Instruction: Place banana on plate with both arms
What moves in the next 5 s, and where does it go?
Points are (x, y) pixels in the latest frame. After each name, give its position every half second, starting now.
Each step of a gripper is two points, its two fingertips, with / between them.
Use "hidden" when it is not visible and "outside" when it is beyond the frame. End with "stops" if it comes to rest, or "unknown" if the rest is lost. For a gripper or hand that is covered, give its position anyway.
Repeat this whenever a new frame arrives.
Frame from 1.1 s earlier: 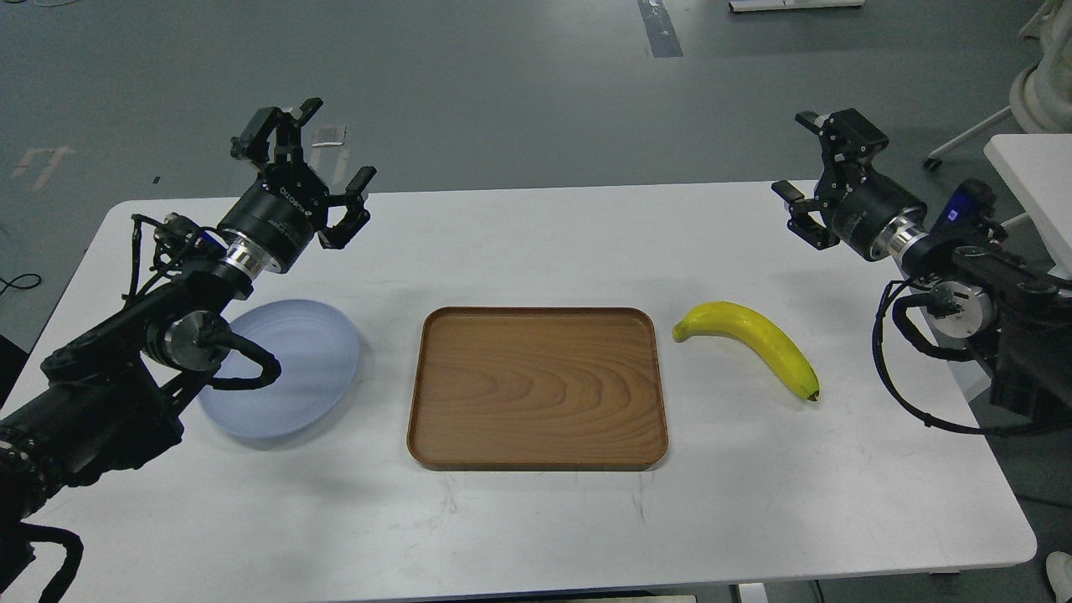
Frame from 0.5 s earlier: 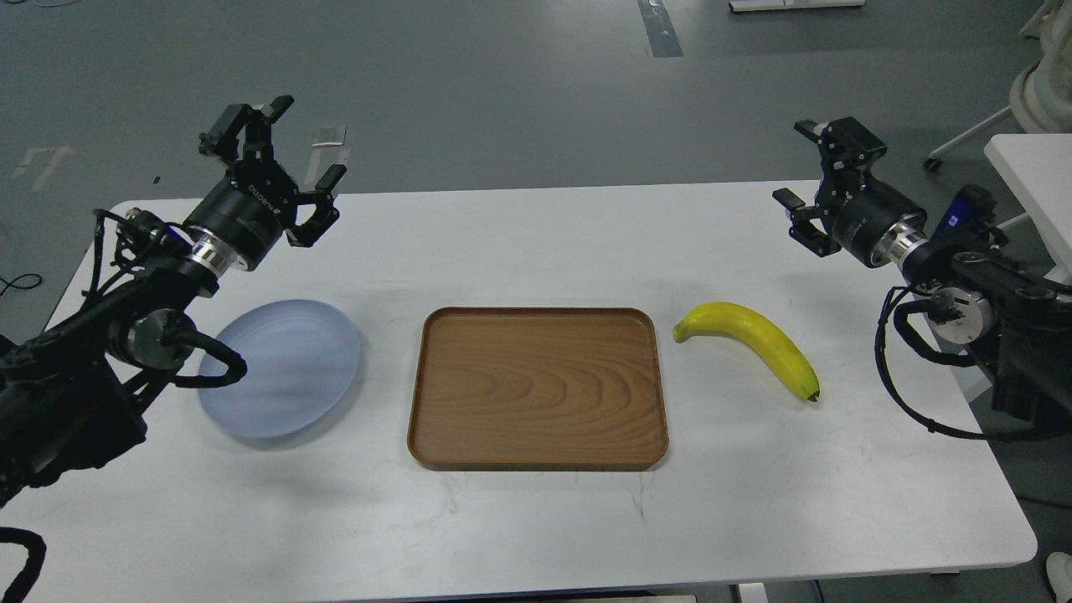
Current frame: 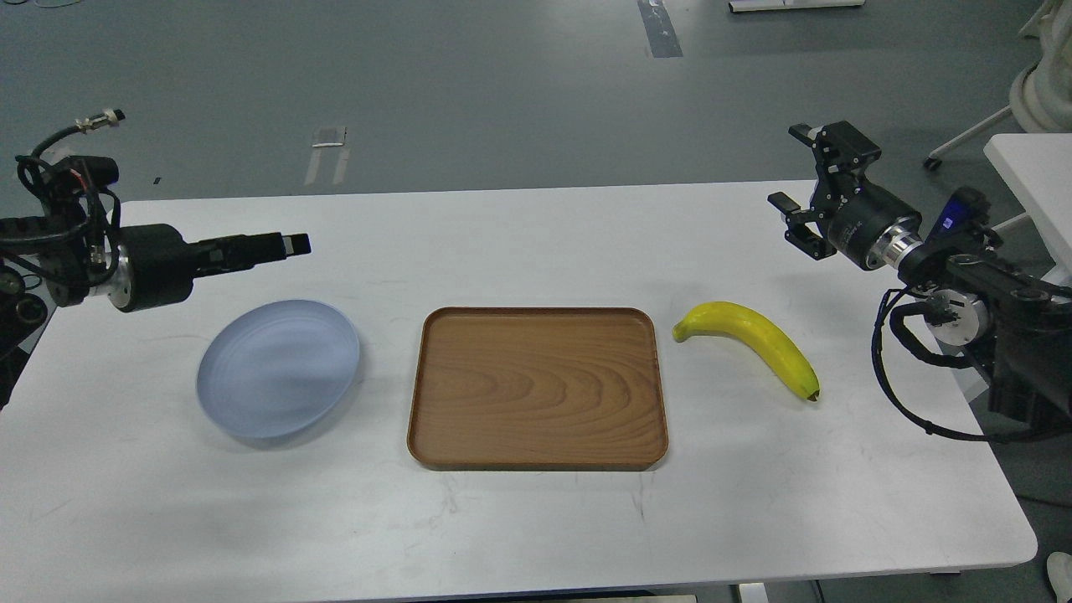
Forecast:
light blue plate: (280, 368) (280, 368) (284, 363) (290, 355) (296, 347) (411, 326) (528, 363) (558, 378) (566, 385) stops
robot's left gripper: (314, 225)/(274, 239) (220, 337)/(161, 326) (236, 361)/(188, 356) (222, 364)/(222, 364) (234, 324)/(234, 324) (425, 262)/(425, 262) (511, 314)/(511, 314) (529, 337)/(482, 318) (520, 170)/(494, 214) (225, 134)/(269, 194) (222, 157)/(266, 215)
robot's right gripper: (802, 125)/(779, 189) (794, 126)/(771, 190) (791, 128)/(768, 191) (790, 133)/(768, 196) (789, 132)/(767, 195) (793, 131)/(771, 195) (799, 126)/(777, 189) (800, 129)/(778, 192) (805, 127)/(783, 190) (759, 170)/(788, 210) (734, 321)/(785, 305)

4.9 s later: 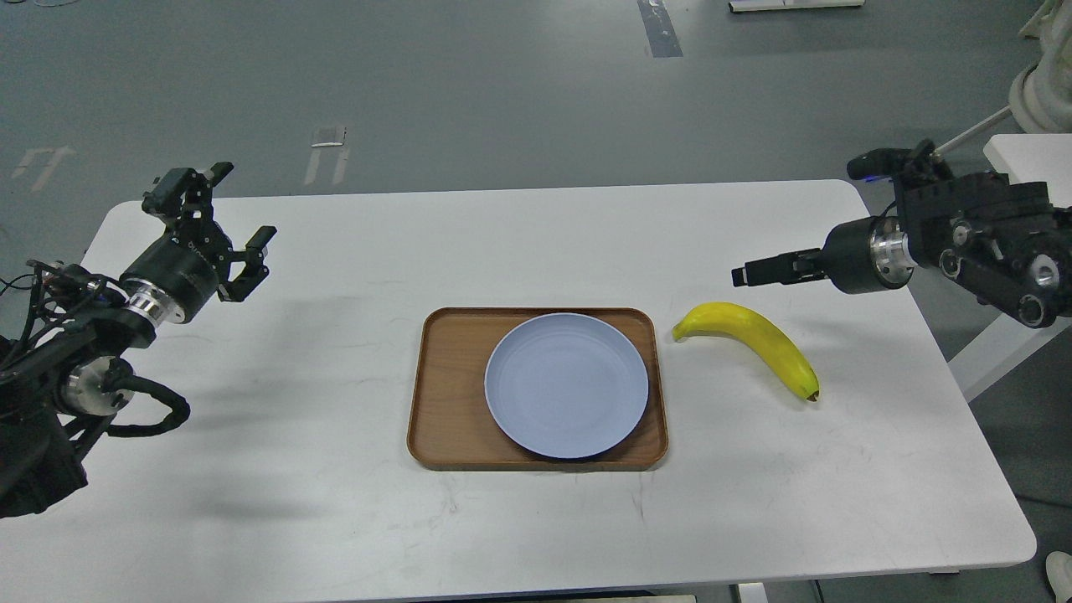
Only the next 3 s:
yellow banana: (754, 342) (754, 342) (751, 324) (637, 319) (587, 355) (577, 364) (576, 363)
robot's left gripper: (220, 162)/(264, 220) (224, 156)/(268, 214) (224, 155)/(268, 213) (224, 150)/(268, 209) (225, 147)/(270, 206) (223, 147)/(268, 206) (258, 159)/(300, 217)
robot's right gripper: (735, 277)/(787, 272) (744, 352)/(785, 332) (764, 335)/(772, 331) (666, 303)/(674, 297) (589, 371)/(613, 350) (562, 302)/(611, 293) (673, 134)/(674, 194)

